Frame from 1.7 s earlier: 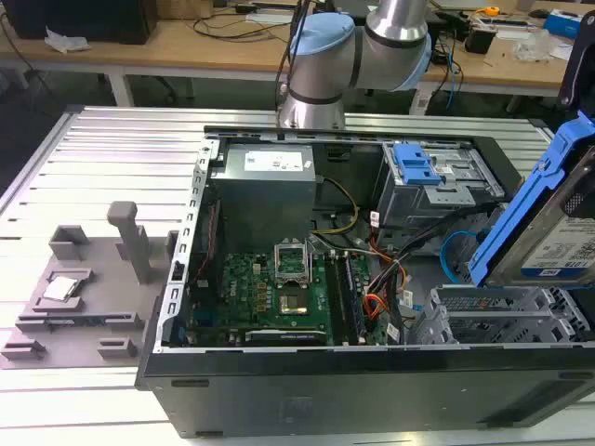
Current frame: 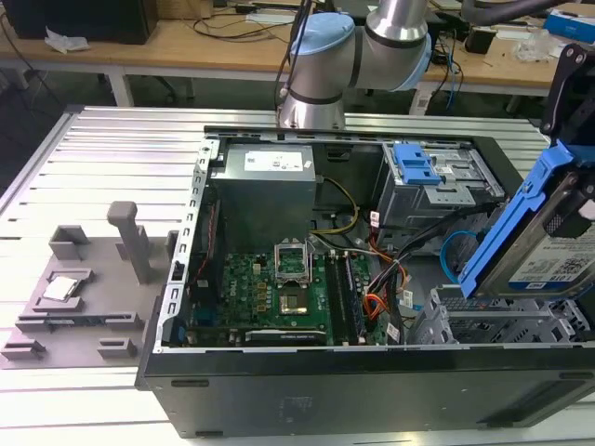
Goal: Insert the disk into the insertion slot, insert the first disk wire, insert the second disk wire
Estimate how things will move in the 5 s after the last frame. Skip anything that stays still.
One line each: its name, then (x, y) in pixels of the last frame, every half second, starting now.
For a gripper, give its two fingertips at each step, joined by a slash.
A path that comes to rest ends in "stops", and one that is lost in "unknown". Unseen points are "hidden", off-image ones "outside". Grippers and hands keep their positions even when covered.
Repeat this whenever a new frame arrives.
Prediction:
hard disk in blue caddy: (565, 229) (563, 231) (560, 235) (554, 240) (547, 240) (540, 246) (534, 254) (527, 262) (521, 270) (516, 276) (512, 282)
gripper: (544, 205)/(563, 233) (541, 209)/(560, 237) (537, 214)/(556, 241) (534, 218)/(552, 246) (523, 218)/(540, 244) (515, 221)/(531, 247) (510, 229)/(525, 254) (503, 240)/(516, 265) (495, 250)/(508, 275) (491, 257)/(503, 281) (491, 257)/(503, 282)

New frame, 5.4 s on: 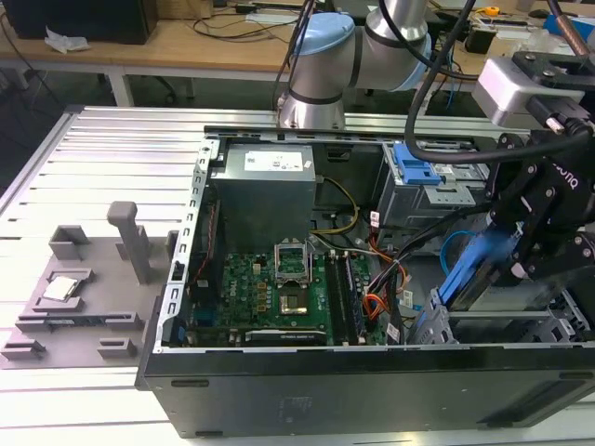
hard disk in blue caddy: (509, 287) (470, 322) stops
gripper: (490, 256)/(503, 282) (490, 254)/(505, 284) (496, 268)/(497, 270) (496, 269)/(497, 269) (496, 269)/(497, 269) (512, 271)/(512, 271) (520, 261)/(520, 262) (520, 257)/(521, 257) (519, 260)/(520, 260) (514, 253)/(524, 269) (512, 262)/(521, 279)

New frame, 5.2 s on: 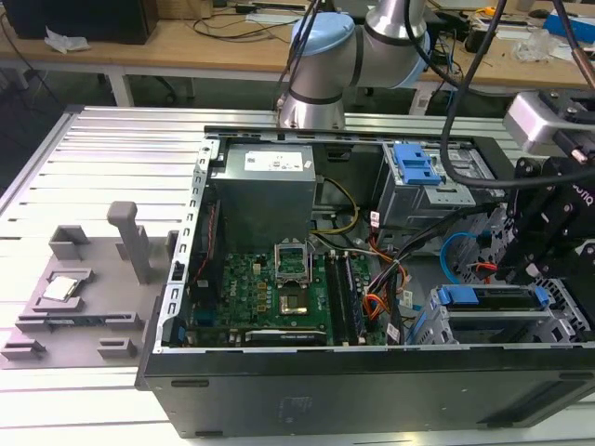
gripper: (511, 265)/(520, 282) (509, 269)/(518, 286) (509, 270)/(518, 286) (513, 276)/(516, 283) (514, 276)/(517, 283) (516, 281)/(519, 288) (516, 283)/(519, 290) (516, 284)/(519, 291) (516, 287)/(519, 293) (516, 286)/(519, 294) (530, 267)/(534, 276)

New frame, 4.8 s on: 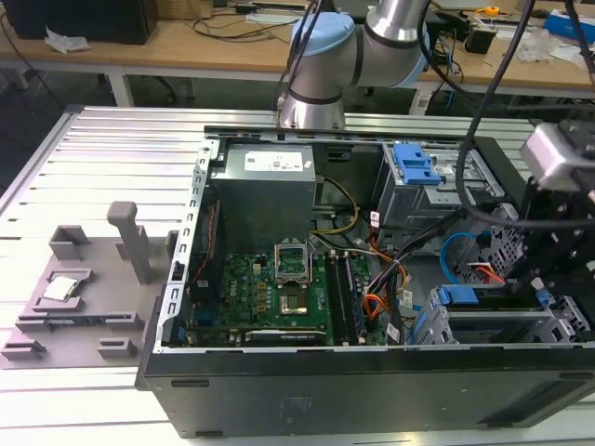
gripper: (521, 276)/(527, 290) (542, 259)/(542, 259) (546, 254)/(546, 254) (546, 254)/(547, 254) (542, 246)/(551, 262) (534, 236)/(544, 254) (519, 226)/(528, 243) (494, 222)/(503, 238) (482, 225)/(490, 240) (479, 228)/(488, 244) (478, 234)/(488, 250)

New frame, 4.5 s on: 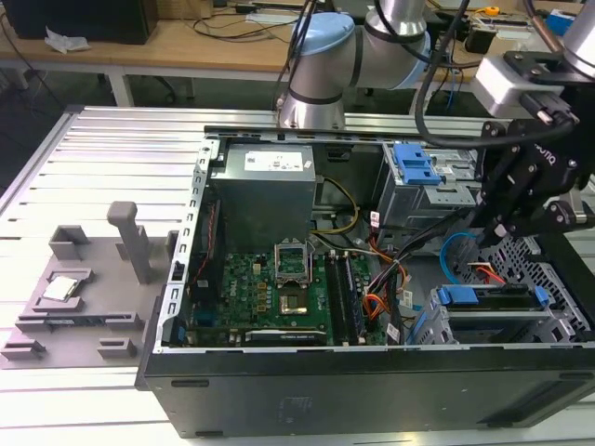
blue SATA data wire: (461, 251) (461, 251) (461, 252) (461, 253) (461, 253) (461, 253) (462, 255) (463, 256) (465, 257) (467, 259) (469, 262)
gripper: (479, 228)/(488, 244) (478, 234)/(488, 250) (478, 235)/(489, 250) (483, 243)/(484, 243) (483, 243)/(484, 243) (480, 238)/(487, 249) (482, 246)/(490, 257) (484, 248)/(489, 256) (485, 251)/(489, 256) (493, 270)/(497, 275) (490, 279)/(494, 284)

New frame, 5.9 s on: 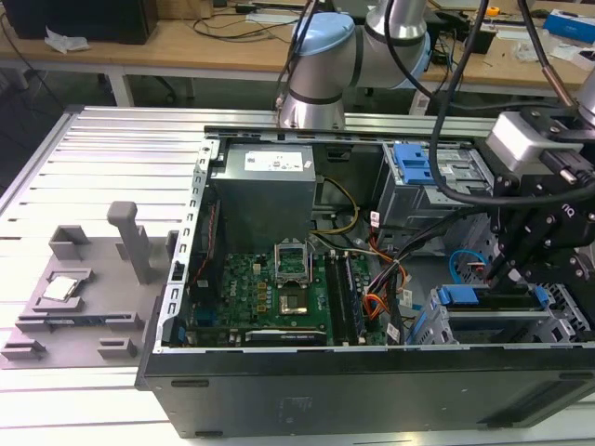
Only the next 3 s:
gripper: (499, 282)/(502, 287) (498, 284)/(502, 289) (498, 286)/(501, 292) (498, 290)/(501, 295) (498, 291)/(501, 296) (496, 288)/(503, 299) (505, 276)/(513, 287)

